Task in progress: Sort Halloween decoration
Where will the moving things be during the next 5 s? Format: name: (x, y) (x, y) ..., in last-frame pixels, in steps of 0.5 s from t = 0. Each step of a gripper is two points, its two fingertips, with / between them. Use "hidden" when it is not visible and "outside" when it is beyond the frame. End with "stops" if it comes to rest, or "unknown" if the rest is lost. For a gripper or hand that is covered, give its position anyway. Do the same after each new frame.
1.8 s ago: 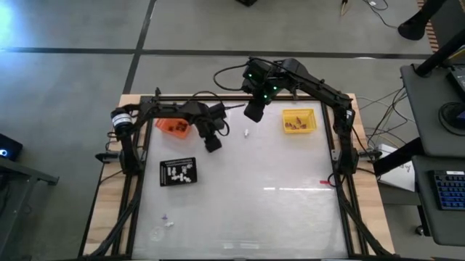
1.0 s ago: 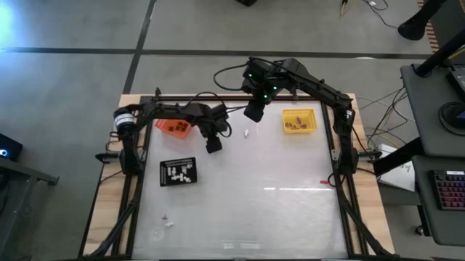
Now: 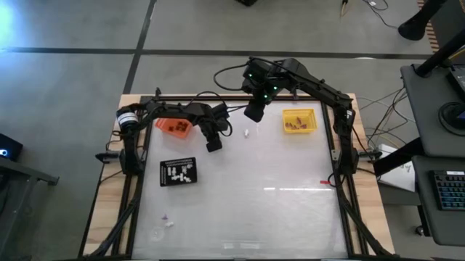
robot's left gripper: (216, 141)/(216, 142) (214, 142)/(214, 142) (204, 133)/(204, 133) (180, 120)/(180, 120) (174, 120)/(174, 121) (168, 128)/(170, 131) (168, 155)/(169, 159) (166, 188)/(167, 192) (166, 203)/(166, 208) (167, 213)/(167, 218) (169, 223)/(169, 227)
robot's right gripper: (251, 109)/(253, 106) (251, 109)/(253, 106) (251, 109)/(253, 106) (252, 109)/(253, 106) (251, 109)/(252, 106) (254, 110)/(254, 107) (258, 110)/(259, 107) (262, 106)/(264, 103) (258, 120)/(260, 117) (256, 134)/(259, 131) (256, 135)/(259, 133)

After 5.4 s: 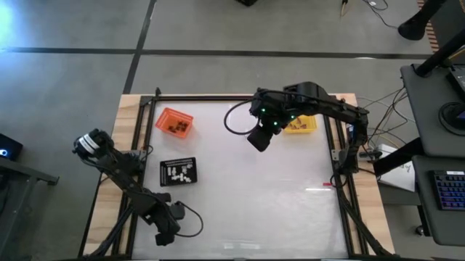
robot's left gripper: (169, 222)/(169, 226) (170, 222)/(170, 224) (172, 222)/(172, 222) (188, 195)/(188, 195) (196, 171)/(196, 171) (184, 164)/(184, 164) (176, 167)/(176, 168) (174, 165)/(175, 170) (166, 187)/(166, 191) (161, 207)/(161, 212) (162, 216)/(162, 221)
robot's right gripper: (256, 138)/(259, 135) (256, 139)/(258, 136) (256, 139)/(258, 136) (254, 142)/(256, 138) (244, 146)/(244, 142) (231, 149)/(231, 144) (232, 149)/(232, 145) (235, 150)/(235, 146) (235, 150)/(235, 146) (234, 150)/(235, 146) (234, 157)/(235, 153)

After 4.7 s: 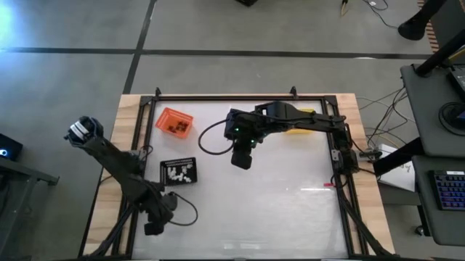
robot's left gripper: (160, 211)/(160, 216) (163, 215)/(163, 220) (162, 214)/(163, 219) (163, 215)/(163, 219) (164, 219)/(164, 219) (168, 220)/(168, 220) (179, 218)/(179, 218) (175, 219)/(175, 219) (177, 217)/(177, 217) (175, 219)/(175, 219) (178, 216)/(178, 216)
robot's right gripper: (234, 151)/(235, 148) (234, 160)/(235, 156) (235, 162)/(235, 158) (235, 162)/(235, 158) (235, 162)/(236, 158) (237, 173)/(237, 169) (219, 195)/(218, 190) (199, 206)/(197, 201) (188, 208)/(187, 205) (185, 204)/(183, 198) (182, 208)/(180, 202)

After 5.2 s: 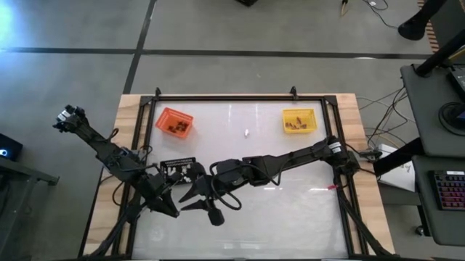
small purple decoration: (179, 211) (179, 211) (181, 210) (181, 208) (181, 207) (182, 206) (181, 205) (180, 203) (180, 200) (181, 197) hidden
robot's left gripper: (178, 216)/(178, 216) (178, 217)/(178, 217) (180, 214)/(180, 214) (181, 212)/(181, 212) (185, 208)/(185, 208) (185, 207)/(185, 207) (187, 204)/(187, 204) (186, 203)/(186, 203) (190, 198)/(189, 199) (187, 190)/(186, 193) (183, 178)/(182, 181)
robot's right gripper: (182, 208)/(180, 202) (183, 211)/(181, 205) (182, 210)/(181, 206) (182, 208)/(182, 208) (180, 206)/(180, 206) (182, 207)/(181, 207) (181, 207)/(181, 206) (181, 204)/(181, 203) (179, 201)/(179, 201) (193, 181)/(193, 181) (229, 158)/(229, 158)

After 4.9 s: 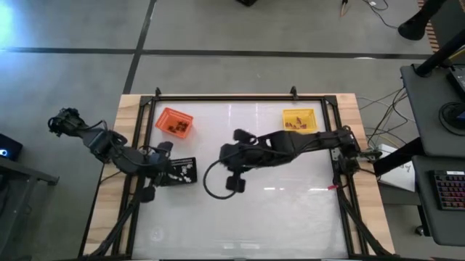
robot's left gripper: (183, 179)/(182, 183) (184, 168)/(183, 171) (183, 156)/(183, 158) (185, 136)/(186, 138) (186, 130)/(187, 132) (186, 129)/(187, 131) (187, 127)/(188, 129) (187, 127)/(188, 129) (184, 123)/(185, 125) stops
robot's right gripper: (220, 164)/(220, 164) (253, 137)/(253, 137) (261, 115)/(261, 115) (275, 103)/(275, 103) (290, 112)/(290, 112) (290, 115)/(290, 115) (289, 113)/(290, 112) (284, 111)/(287, 108) (258, 112)/(261, 109) (248, 114)/(252, 112) (246, 125)/(250, 122)

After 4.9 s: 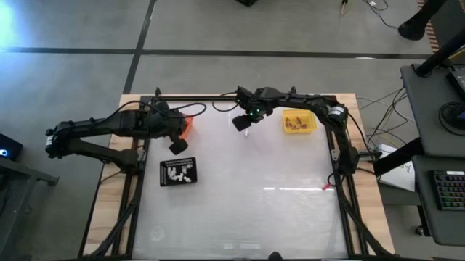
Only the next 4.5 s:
small white ghost decoration: (246, 133) hidden hidden hidden hidden hidden hidden hidden (187, 170) (187, 174)
robot's right gripper: (245, 124)/(250, 121) (245, 130)/(250, 128) (244, 134)/(247, 132) (243, 135)/(244, 135) (220, 141)/(220, 141) (204, 148)/(204, 148) (197, 157)/(197, 157) (191, 159)/(191, 159) (191, 167)/(191, 167) (187, 165)/(189, 164)

